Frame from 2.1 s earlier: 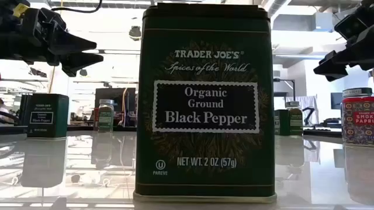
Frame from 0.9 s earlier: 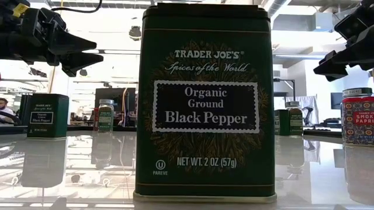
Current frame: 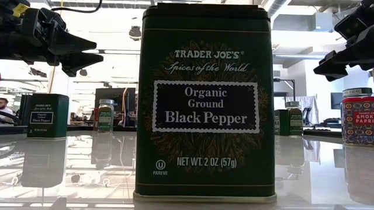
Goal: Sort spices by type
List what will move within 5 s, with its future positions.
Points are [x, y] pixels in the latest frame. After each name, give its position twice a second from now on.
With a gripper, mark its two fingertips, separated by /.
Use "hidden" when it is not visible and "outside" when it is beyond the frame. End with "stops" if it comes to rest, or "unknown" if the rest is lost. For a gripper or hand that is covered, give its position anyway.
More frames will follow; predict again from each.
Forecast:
left gripper: [96, 45]/[103, 58] [96, 45]/[103, 58] [98, 45]/[103, 61] [100, 44]/[103, 64] [99, 32]/[100, 50] [98, 21]/[98, 35] [82, 41]/[87, 52] [61, 70]/[73, 76] [40, 98]/[60, 100] [40, 103]/[57, 105] [43, 103]/[55, 104]

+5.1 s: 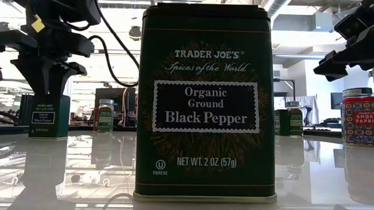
green black pepper tin: [50, 116] [73, 97] [129, 54] hidden hidden hidden hidden hidden hidden hidden hidden
left gripper: [43, 103]/[55, 104] [65, 84]/[75, 84] [122, 42]/[126, 41] outside outside outside outside outside outside outside outside

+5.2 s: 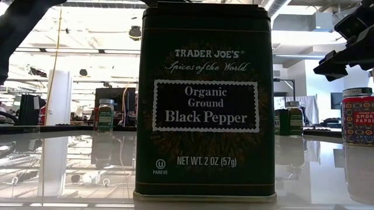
right gripper: [314, 71]/[319, 63] [314, 71]/[319, 63] [314, 71]/[319, 63] [314, 71]/[319, 63] [314, 71]/[319, 63] [314, 71]/[319, 63] [314, 71]/[319, 63] [314, 71]/[319, 63] [308, 66]/[317, 55] [301, 60]/[315, 45] [300, 55]/[314, 41]

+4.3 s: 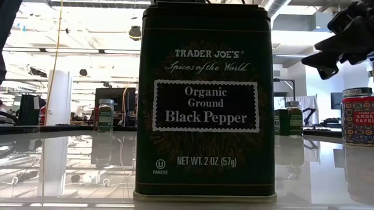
left gripper: outside outside outside outside [135, 58]/[132, 69] [131, 63]/[129, 71] [127, 68]/[126, 74] [119, 59]/[117, 66] [109, 54]/[107, 62] [106, 56]/[103, 63] [105, 56]/[103, 63]
right gripper: [302, 61]/[315, 47] [300, 57]/[315, 42] [297, 47]/[310, 31] [293, 32]/[303, 15] [287, 25]/[293, 6] [275, 45]/[274, 29] [266, 62]/[257, 50] [271, 69]/[260, 63] [283, 85]/[276, 84] [291, 100]/[286, 99] [294, 110]/[286, 108]

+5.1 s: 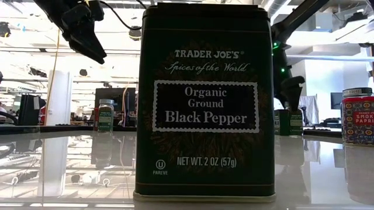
glass spice jar with green label: [295, 119] [302, 106] [307, 96] hidden hidden hidden hidden hidden hidden hidden hidden
left gripper: [105, 56]/[103, 63] [105, 56]/[103, 63] [106, 56]/[103, 62] [109, 53]/[107, 60] [112, 49]/[112, 59] [111, 54]/[110, 67] stops
right gripper: [294, 111]/[286, 109] [302, 99]/[294, 97] [308, 89]/[300, 87] outside outside outside outside outside outside outside outside

